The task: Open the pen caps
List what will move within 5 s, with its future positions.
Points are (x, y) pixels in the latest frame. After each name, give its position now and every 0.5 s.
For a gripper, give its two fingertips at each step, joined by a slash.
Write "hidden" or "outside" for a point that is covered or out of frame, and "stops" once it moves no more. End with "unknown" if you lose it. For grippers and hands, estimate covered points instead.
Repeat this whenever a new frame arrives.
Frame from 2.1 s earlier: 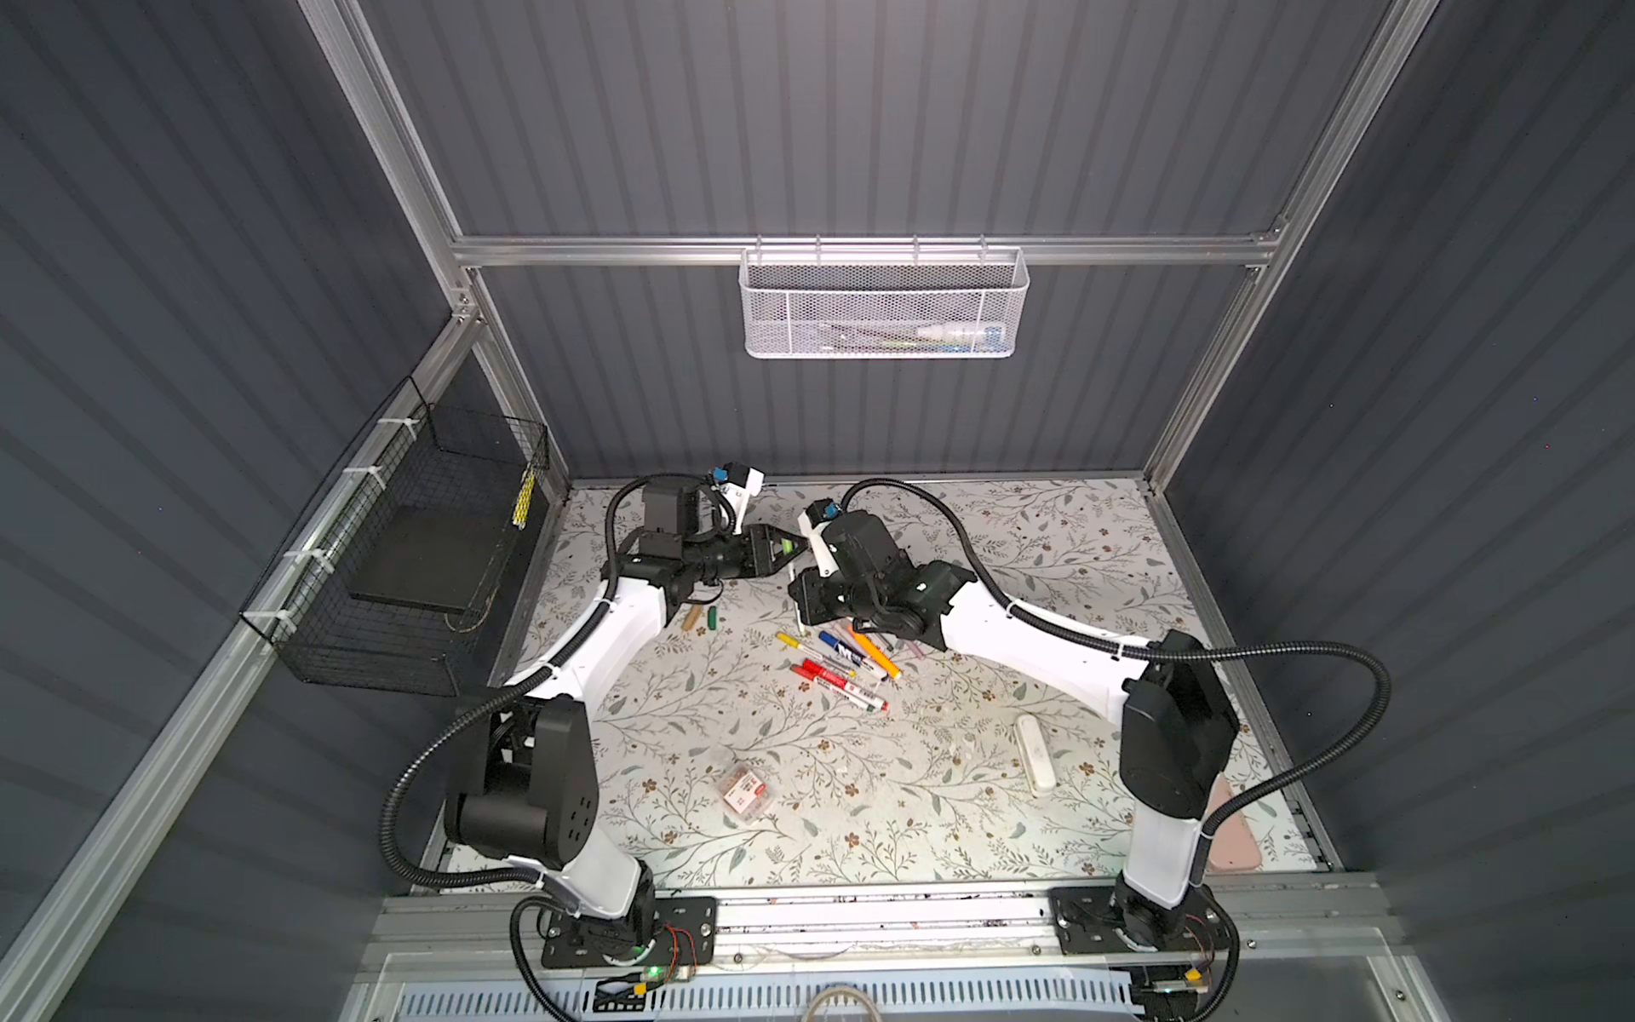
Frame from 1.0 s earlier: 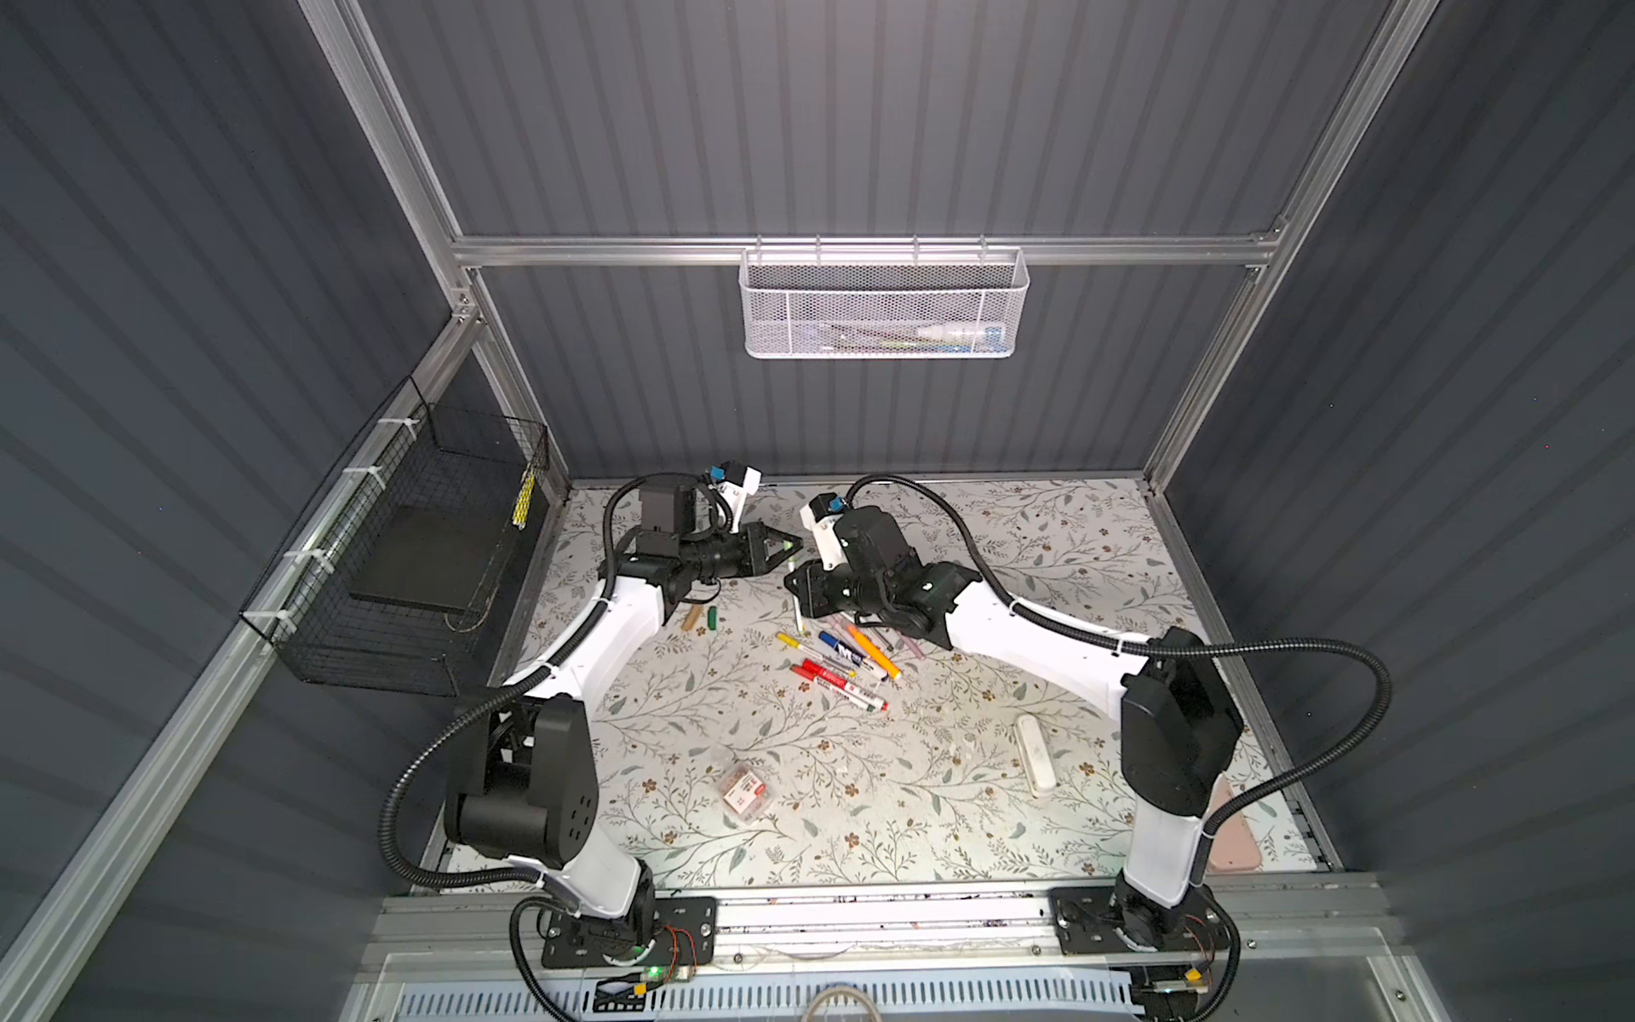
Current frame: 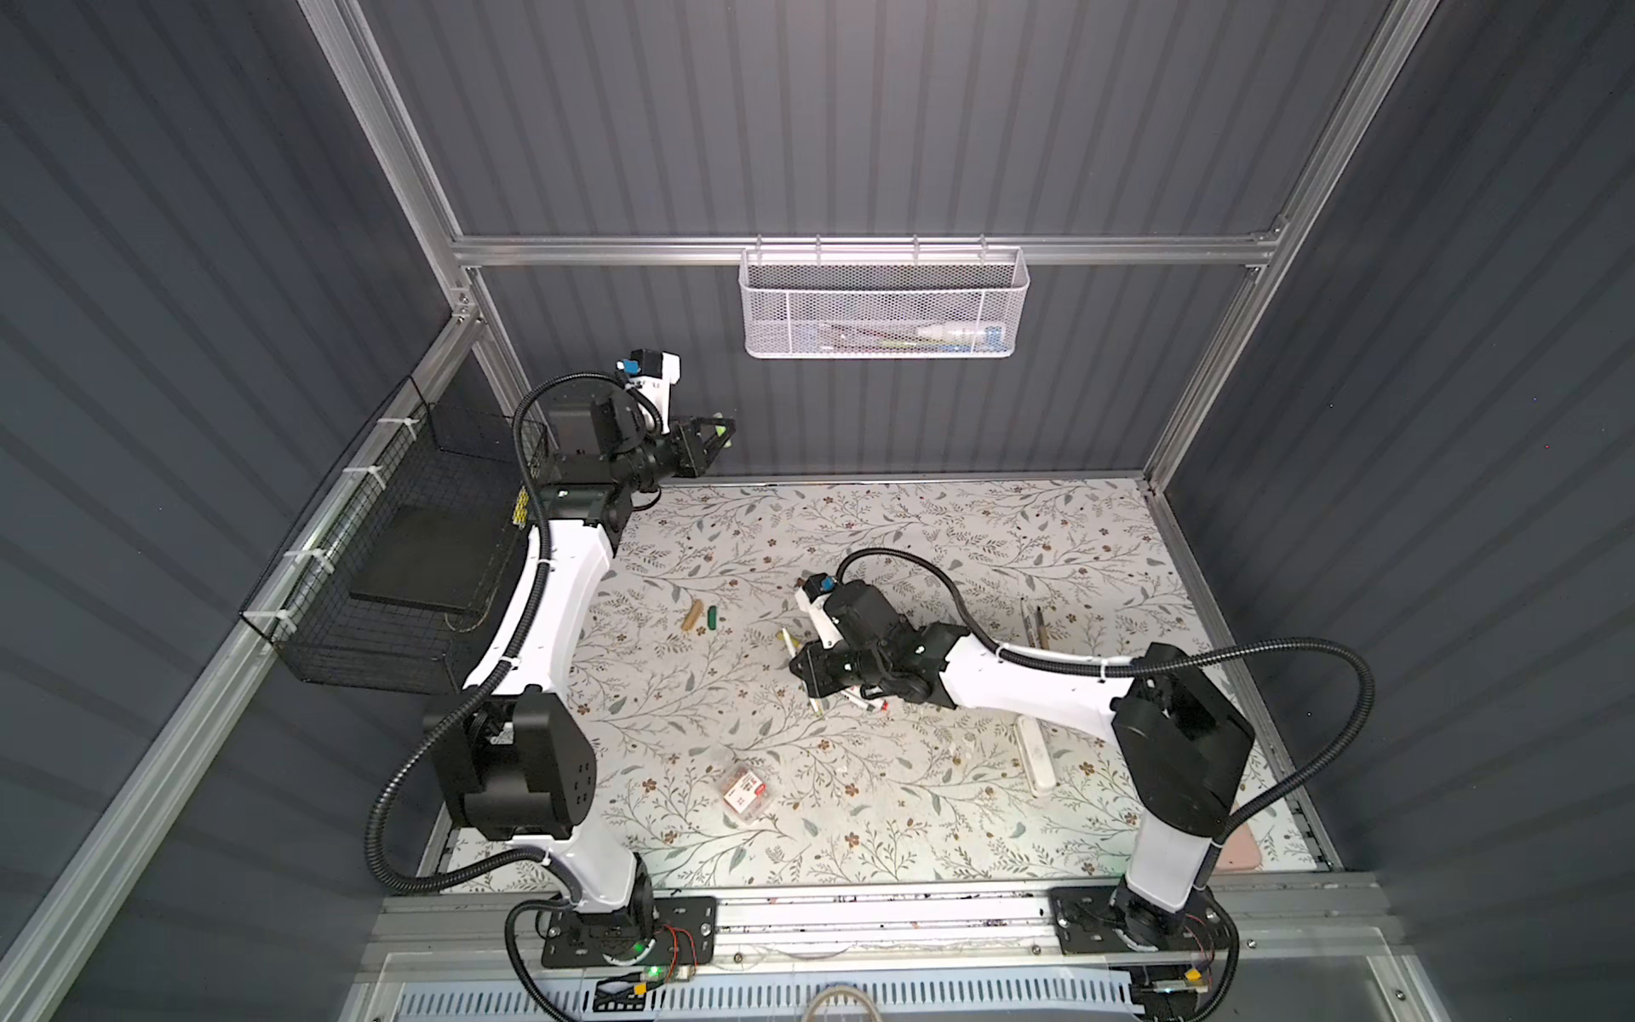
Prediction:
light green pen body: (802, 669) (894, 621) (973, 634) (987, 634) (999, 635) (1011, 636) stops
light green pen cap: (723, 429) (736, 547) hidden hidden hidden (738, 611) stops
robot's left gripper: (731, 426)/(735, 426) (737, 552)/(742, 552) (735, 616)/(740, 616) (722, 607)/(730, 607) (710, 596)/(737, 597) (662, 579)/(714, 584) (618, 578)/(674, 570) stops
robot's right gripper: (793, 666)/(797, 664) (887, 612)/(891, 612) (965, 624)/(970, 624) (984, 624)/(989, 624) (993, 621)/(998, 621) (1007, 621)/(1012, 622) (1012, 621)/(1017, 621) (1015, 625)/(1023, 626) (1000, 601)/(1015, 601) (910, 608)/(926, 606) (898, 628)/(914, 624)

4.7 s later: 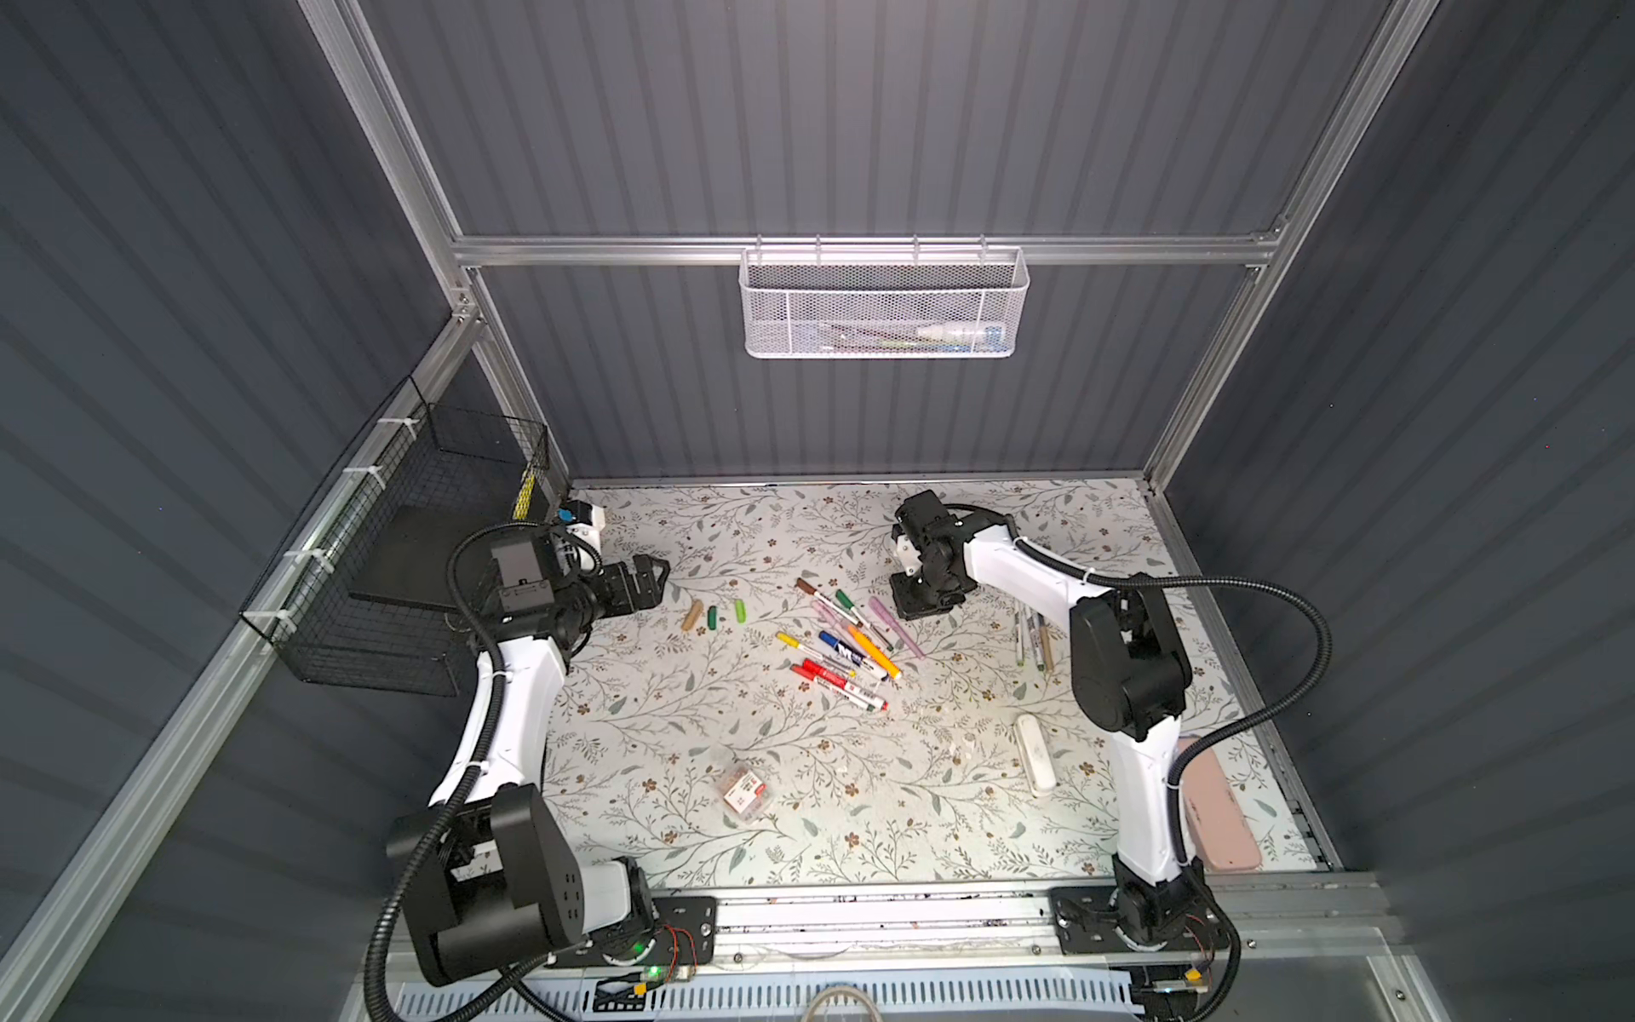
pink pen body: (899, 631) (897, 631) (899, 629) (907, 608) (835, 603) (797, 613) (775, 616) (769, 613) (764, 608) (769, 621) (839, 624)
pink pen cap: (881, 611) (879, 613) (884, 608) (897, 583) (827, 573) (787, 582) (763, 585) (759, 580) (756, 575) (759, 547) hidden
robot's left gripper: (611, 577)/(666, 567) (610, 577)/(665, 566) (610, 577)/(665, 566) (637, 562)/(682, 551) (709, 557)/(736, 551) (754, 580)/(775, 577) (770, 580)/(782, 577) (775, 579)/(779, 578) (775, 576)/(779, 575) (762, 546)/(766, 545) (705, 508)/(711, 508)
robot's right gripper: (899, 615)/(915, 612) (896, 637)/(911, 633) (905, 634)/(910, 633) (912, 623)/(918, 621) (835, 614)/(840, 613) (792, 623)/(797, 622) (766, 619)/(771, 618) (765, 621)/(770, 620) (755, 616)/(760, 614) (756, 627)/(761, 626) (789, 669)/(794, 668)

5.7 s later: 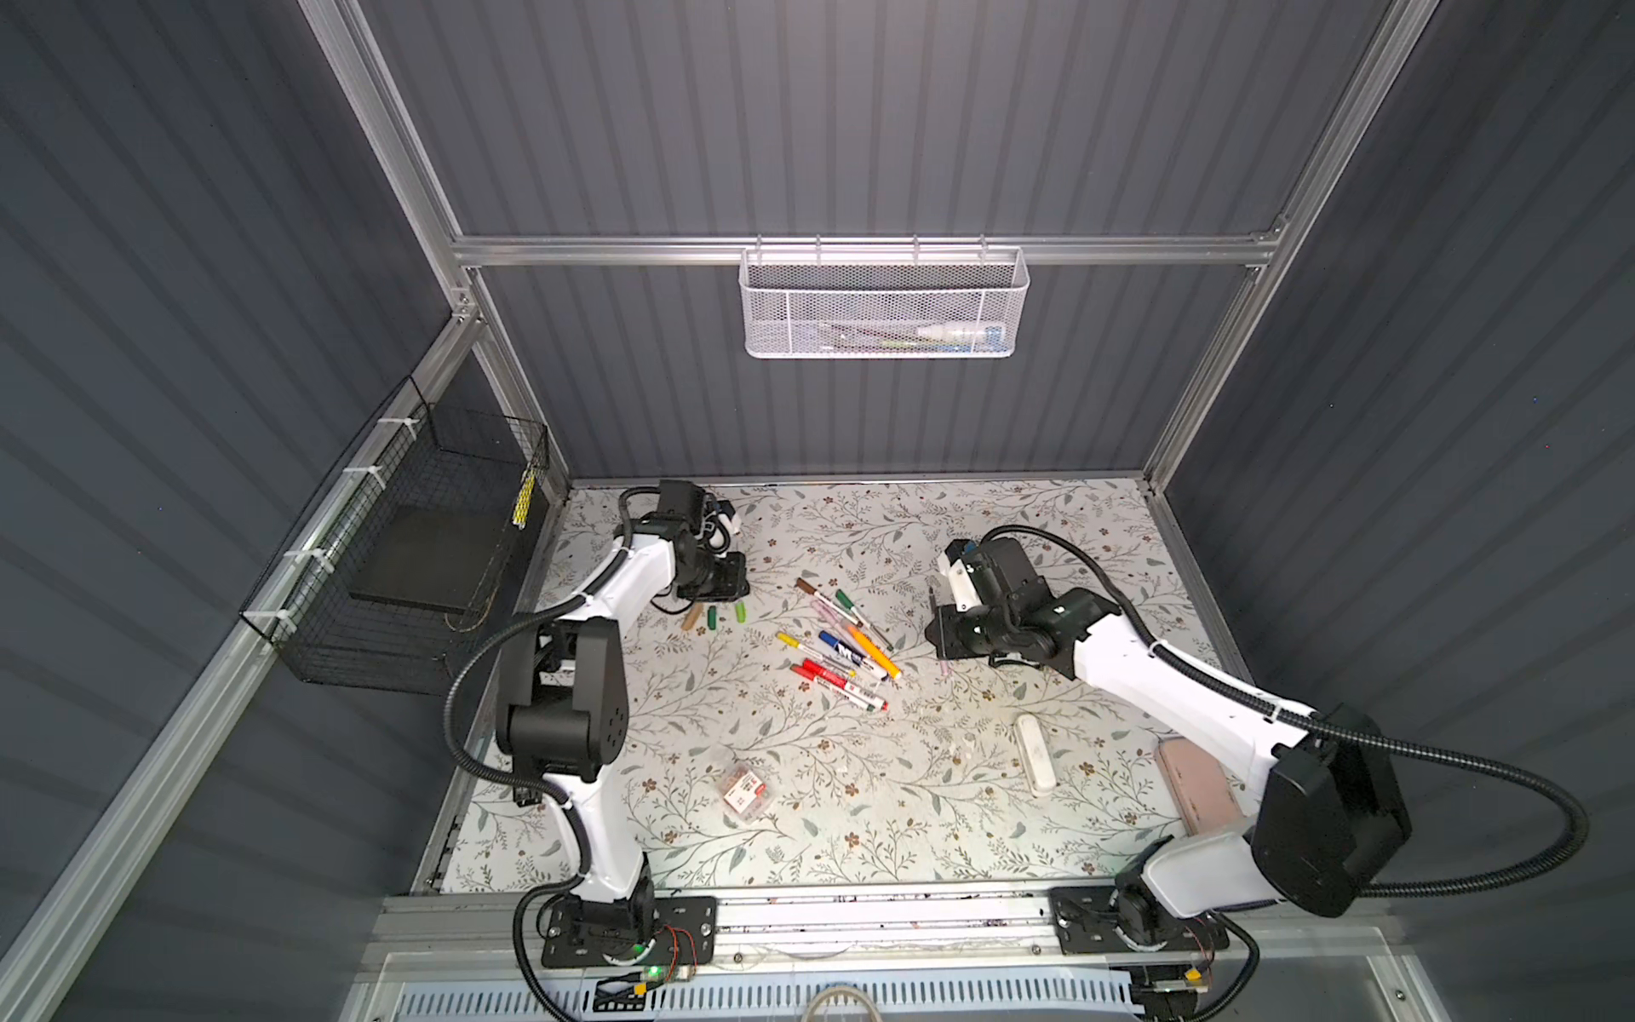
pink pen body: (938, 629) (958, 641) (975, 646) (992, 637) (1002, 633) (1006, 634) (1007, 634) (1006, 634) (1002, 633) (991, 631) (986, 631)
robot's left gripper: (743, 591)/(749, 591) (760, 611)/(766, 611) (751, 608)/(765, 608) (728, 580)/(783, 583) (704, 590)/(759, 599) (679, 584)/(734, 585) (665, 581)/(720, 579) (659, 580)/(713, 577) (638, 580)/(692, 572) stops
robot's right gripper: (928, 634)/(934, 634) (956, 652)/(961, 652) (965, 651)/(971, 651) (989, 635)/(996, 636) (994, 626)/(999, 627) (1000, 629)/(1006, 630) (1000, 632)/(1013, 633) (958, 592)/(974, 591) (857, 602)/(871, 597) (864, 623)/(877, 616) (868, 625)/(877, 621)

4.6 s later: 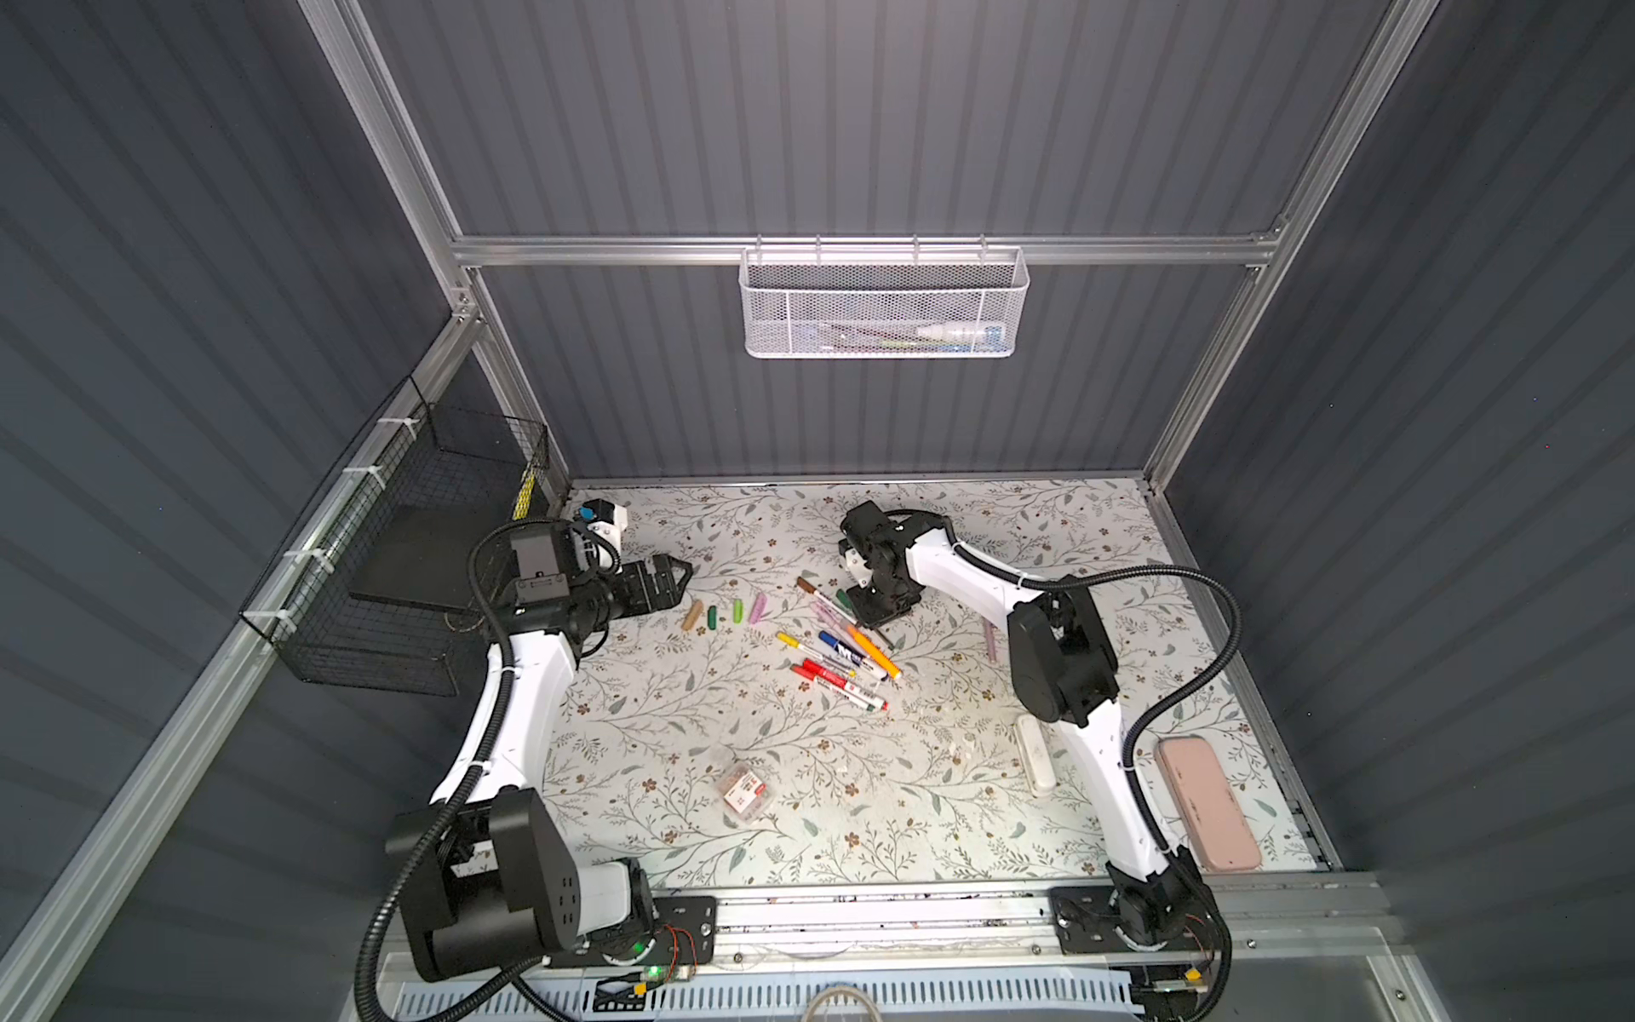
green marker's white body: (871, 626) (879, 622) (888, 605) (876, 577) (826, 582) (797, 593) (795, 594) (797, 598) (794, 600) stops
green marker cap: (846, 600) (852, 597) (865, 574) (860, 537) (815, 537) (784, 549) stops
robot's left gripper: (636, 580)/(689, 569) (634, 580)/(686, 569) (639, 579)/(689, 567) (718, 533)/(750, 527) (791, 551)/(813, 548) (798, 550)/(809, 547) (800, 550)/(807, 548) (799, 552)/(806, 551) stops
robot's right gripper: (864, 625)/(877, 619) (870, 625)/(876, 622) (894, 622)/(899, 620) (872, 573)/(877, 572) (817, 580)/(822, 580) (790, 592)/(795, 591) (790, 593)/(794, 592) (793, 601)/(798, 601) (791, 603)/(800, 602) (782, 601)/(791, 600) (784, 618)/(788, 617)

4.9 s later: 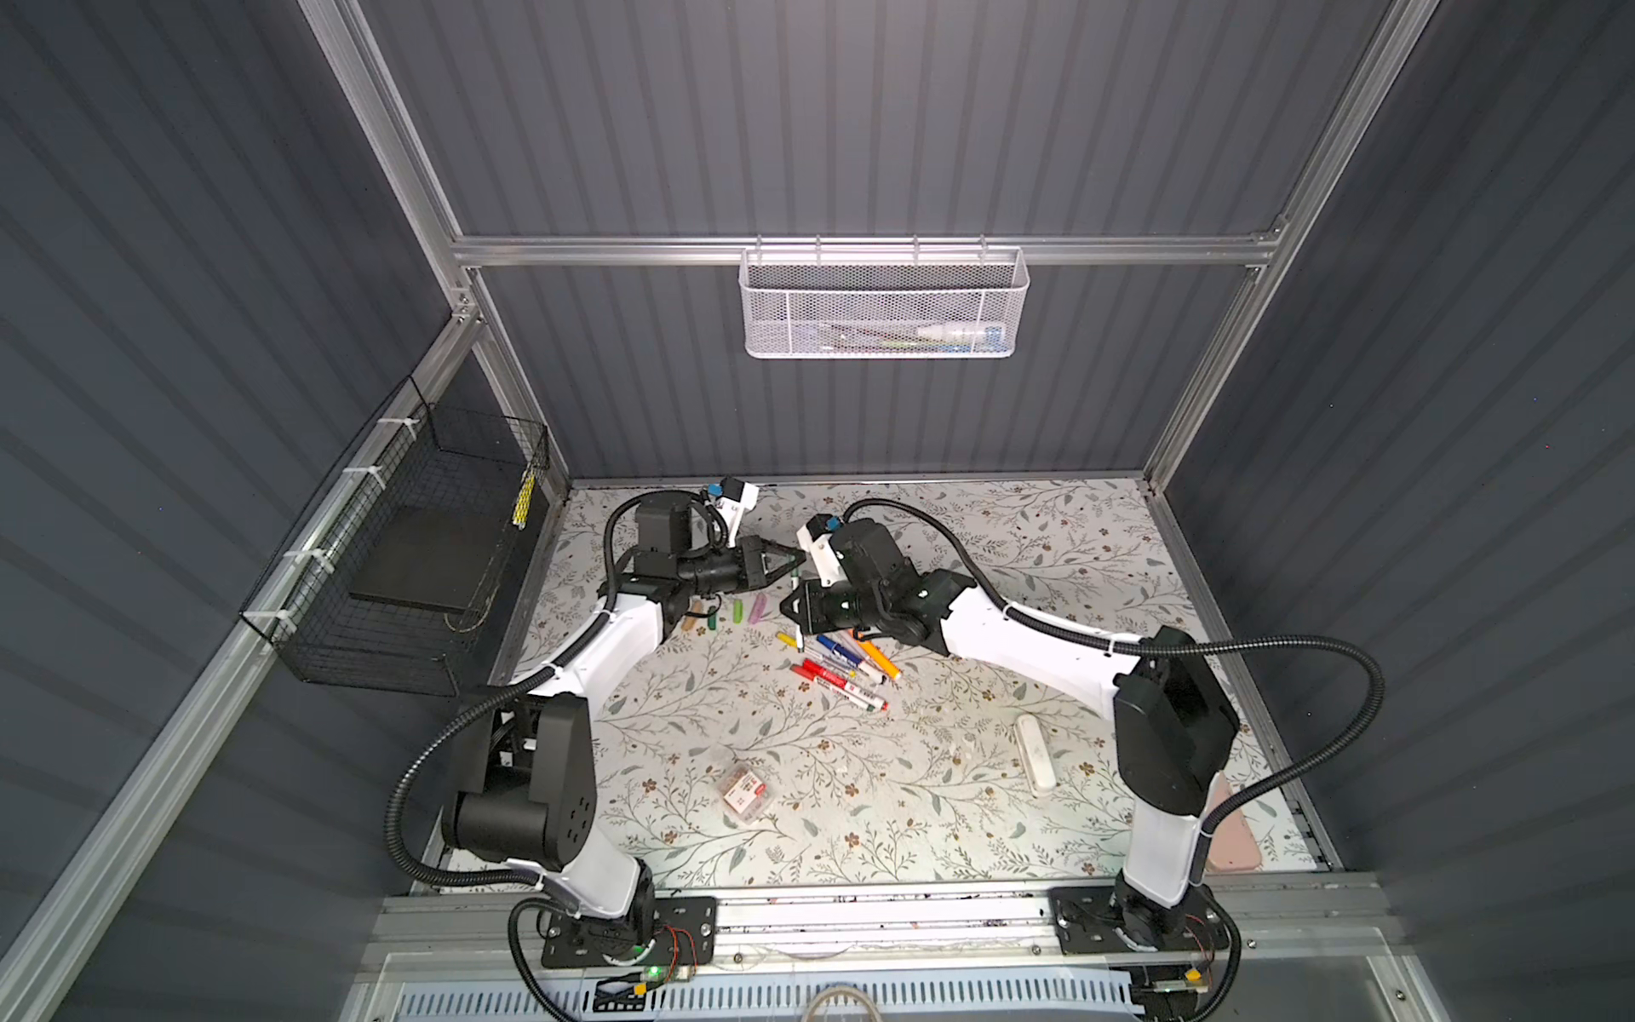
green marker's white body: (800, 608) (797, 629) (823, 664) (912, 644) (963, 644) (975, 644) (978, 644) (975, 635) stops
green marker cap: (787, 557) (784, 554) (738, 503) hidden hidden hidden hidden (662, 618) stops
robot's left gripper: (798, 555)/(801, 554) (793, 554)/(796, 553) (741, 497)/(745, 495) (776, 581)/(781, 581) (674, 596)/(680, 598) (657, 615)/(663, 616) (654, 610)/(669, 614) (635, 582)/(680, 591) (647, 562)/(707, 574) (629, 572)/(686, 573) (623, 572)/(680, 571)
robot's right gripper: (782, 610)/(786, 609) (783, 635)/(787, 635) (811, 670)/(815, 670) (899, 647)/(903, 647) (953, 648)/(958, 648) (961, 646)/(965, 646) (963, 648)/(968, 648) (963, 633)/(968, 633) (961, 628)/(966, 628) (962, 625)/(971, 624) (962, 610)/(978, 609)

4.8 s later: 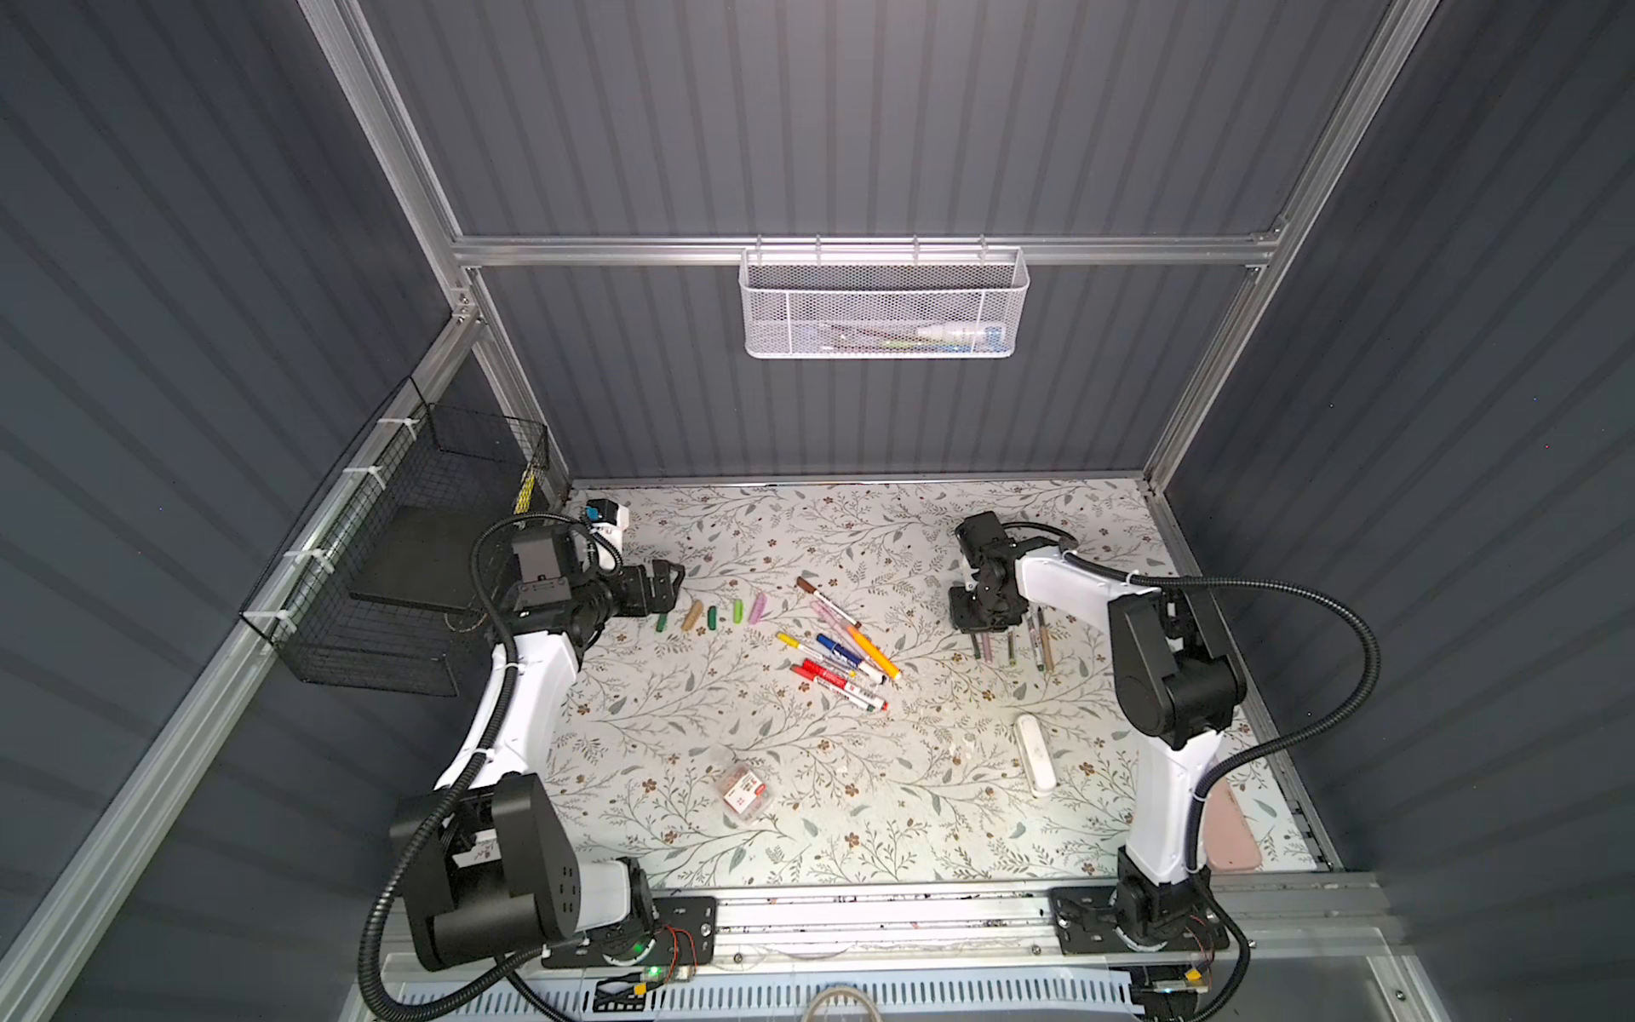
white marker with brown cap: (830, 606) (830, 606) (830, 606) (832, 603) (847, 593) (887, 572) (881, 575) (830, 577) (812, 585) stops
robot's left gripper: (625, 572)/(682, 571) (622, 572)/(679, 570) (618, 570)/(674, 567) (616, 572)/(672, 568) (616, 572)/(672, 567) (628, 539)/(678, 532) (725, 501)/(756, 493) (806, 553)/(823, 551) (814, 542)/(824, 541) stops
robot's right gripper: (962, 626)/(976, 625) (898, 584)/(917, 580) (836, 590)/(853, 584) (828, 607)/(844, 601) (847, 603)/(851, 601) (898, 586)/(903, 584) (881, 587)/(885, 587) (830, 591)/(833, 591) (812, 596)/(815, 596) (809, 600)/(813, 600) (796, 591)/(799, 590)

